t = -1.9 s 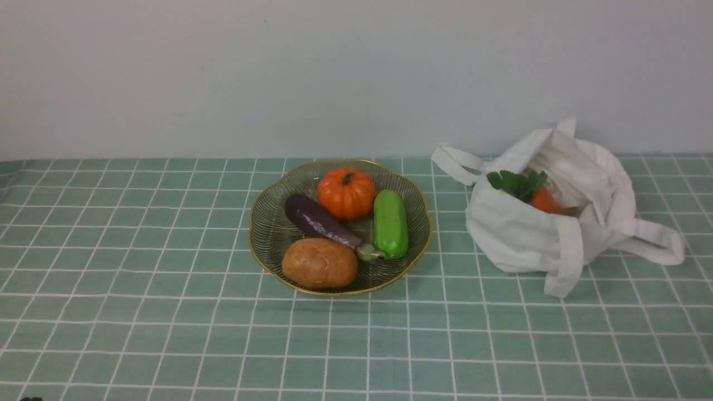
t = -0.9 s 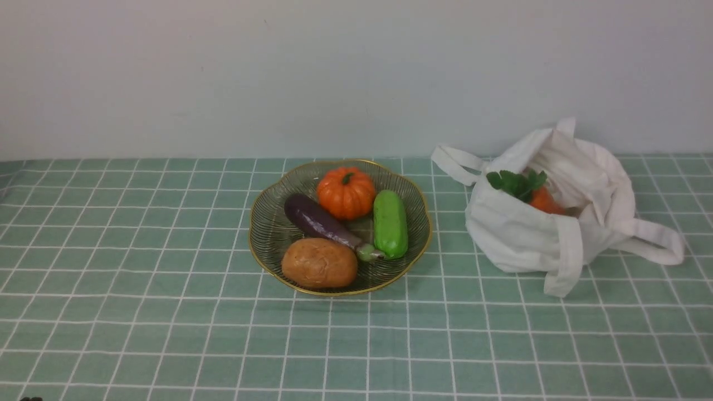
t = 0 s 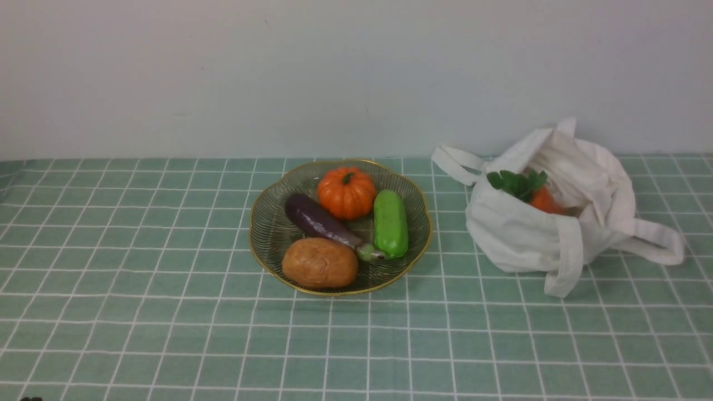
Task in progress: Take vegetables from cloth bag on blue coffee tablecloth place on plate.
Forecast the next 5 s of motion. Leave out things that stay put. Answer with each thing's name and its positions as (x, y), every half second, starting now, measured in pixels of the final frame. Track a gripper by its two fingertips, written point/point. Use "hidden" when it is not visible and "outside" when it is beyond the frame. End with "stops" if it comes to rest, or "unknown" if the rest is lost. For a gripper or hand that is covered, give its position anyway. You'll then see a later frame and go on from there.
orange carrot with green leaves: (536, 195) (536, 195) (536, 195) (535, 197) (511, 159) (488, 122) (445, 105) (333, 165) (293, 163) (282, 203) (272, 242)
robot's right gripper: outside (648, 194)/(649, 194) (562, 171)/(584, 166) (516, 192)/(564, 187) (542, 201)/(545, 200) (575, 119)/(575, 119) (429, 79)/(430, 79) (345, 152)/(345, 152) (307, 143)/(307, 143) (307, 173)/(314, 173) (315, 151)/(344, 147)

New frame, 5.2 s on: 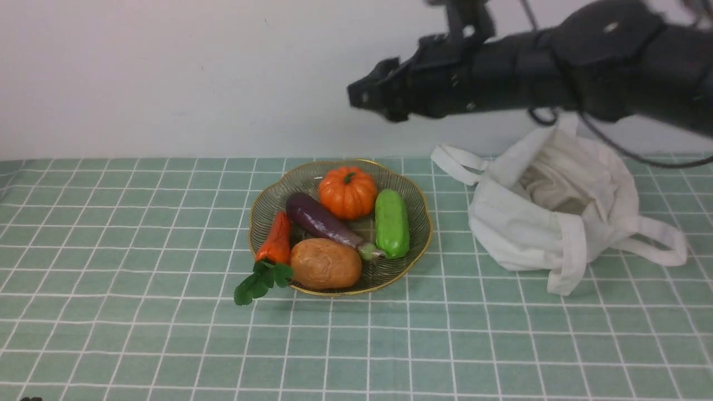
robot's right gripper: (354, 92)/(376, 87) outside outside outside outside outside outside stops

